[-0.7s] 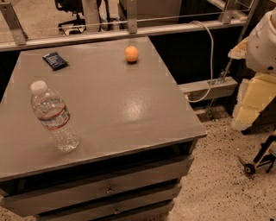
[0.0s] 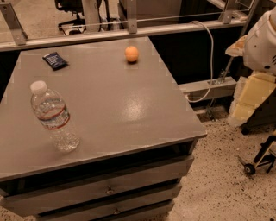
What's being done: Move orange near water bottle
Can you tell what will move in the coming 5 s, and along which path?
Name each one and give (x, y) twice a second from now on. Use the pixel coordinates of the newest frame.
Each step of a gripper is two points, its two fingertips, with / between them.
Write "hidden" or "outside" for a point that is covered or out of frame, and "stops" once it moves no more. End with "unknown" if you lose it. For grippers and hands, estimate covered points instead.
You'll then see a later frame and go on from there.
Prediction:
robot gripper: (232, 123)/(226, 52) (216, 107)/(218, 44) (201, 91)/(210, 36) (188, 78)/(202, 29) (179, 73)/(195, 24) (157, 63)/(176, 24) (134, 61)/(156, 29) (128, 62)/(149, 34) (122, 63)/(143, 38) (120, 62)/(135, 44) (123, 58)/(132, 47)

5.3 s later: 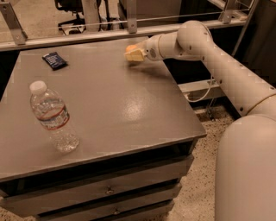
orange: (133, 52) (136, 52) (136, 59) (135, 59) (122, 77) (107, 97) (96, 108) (89, 118) (89, 124) (91, 126) (92, 127)
robot gripper: (126, 56)/(131, 48) (129, 57)/(134, 47) (129, 65)/(134, 54) (128, 66)/(133, 54) (115, 83)/(120, 71) (100, 105)/(104, 90) (89, 117)/(93, 100) (82, 127)/(86, 109) (83, 134)/(85, 115) (86, 142)/(89, 108) (89, 150)/(94, 102)

